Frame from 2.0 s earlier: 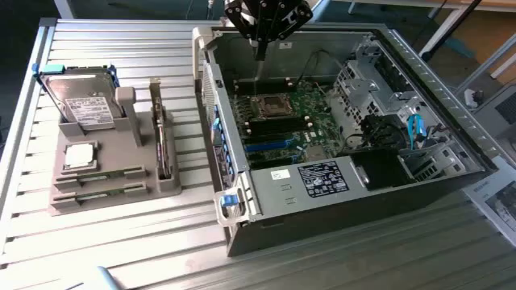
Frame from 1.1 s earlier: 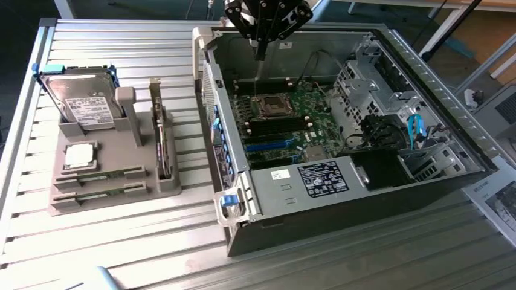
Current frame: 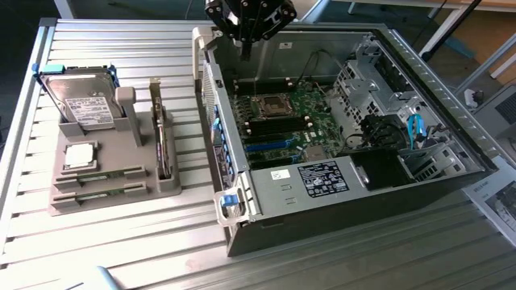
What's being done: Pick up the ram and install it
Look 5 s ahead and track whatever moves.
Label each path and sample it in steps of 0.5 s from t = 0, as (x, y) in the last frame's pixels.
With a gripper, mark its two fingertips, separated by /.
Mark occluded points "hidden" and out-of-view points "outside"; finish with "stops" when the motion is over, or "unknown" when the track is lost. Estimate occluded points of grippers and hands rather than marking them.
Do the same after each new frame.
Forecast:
black robot gripper: (244, 60)/(248, 60) (233, 61)/(237, 61) (225, 61)/(229, 61) (220, 61)/(224, 61) (210, 62)/(215, 62) (201, 62)/(206, 62) (182, 63)/(187, 63) (164, 64)/(169, 64) (141, 64)/(147, 64) (118, 65)/(124, 65) (99, 67)/(105, 67)

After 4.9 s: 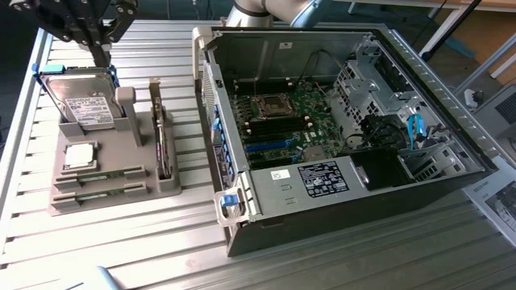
black robot gripper: (100, 66)/(106, 66) (93, 69)/(99, 69) (86, 72)/(93, 71) (79, 75)/(86, 74) (74, 79)/(81, 78) (73, 86)/(80, 86) (72, 97)/(79, 96) (71, 107)/(78, 106) (69, 116)/(77, 115) stops

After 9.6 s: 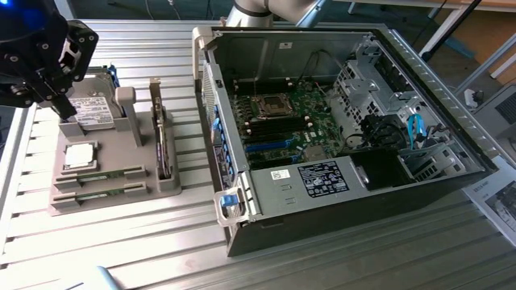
black robot gripper: (65, 118)/(73, 114) (65, 118)/(72, 113) (64, 118)/(71, 112) (64, 118)/(70, 112) (64, 119)/(69, 111) (63, 120)/(69, 110) (62, 121)/(68, 109) (62, 123)/(68, 107) (61, 124)/(67, 106) (65, 130)/(71, 113) (69, 136)/(75, 119)

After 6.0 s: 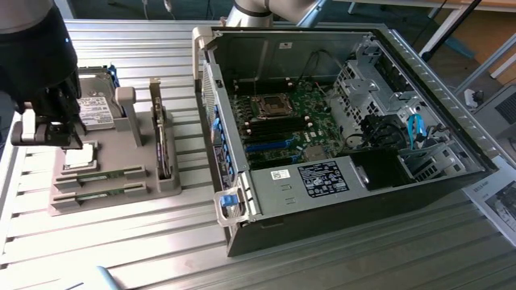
black robot gripper: (77, 147)/(82, 132) (80, 154)/(84, 139) (83, 160)/(86, 145) (85, 166)/(88, 151) (89, 170)/(91, 156) (92, 174)/(94, 160) (96, 178)/(96, 164) (98, 181)/(98, 167) (100, 185)/(100, 170) (103, 188)/(101, 173) (105, 192)/(103, 176)

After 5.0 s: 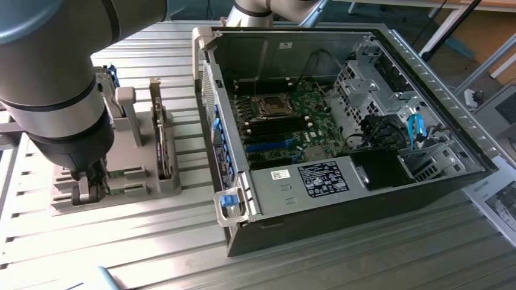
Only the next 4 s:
black robot gripper: (105, 192)/(103, 176) (107, 194)/(105, 179) (109, 196)/(107, 181) (111, 198)/(109, 183) (115, 197)/(113, 183) (115, 197)/(114, 183) (113, 194)/(111, 179) (110, 192)/(108, 178) (106, 194)/(104, 180)

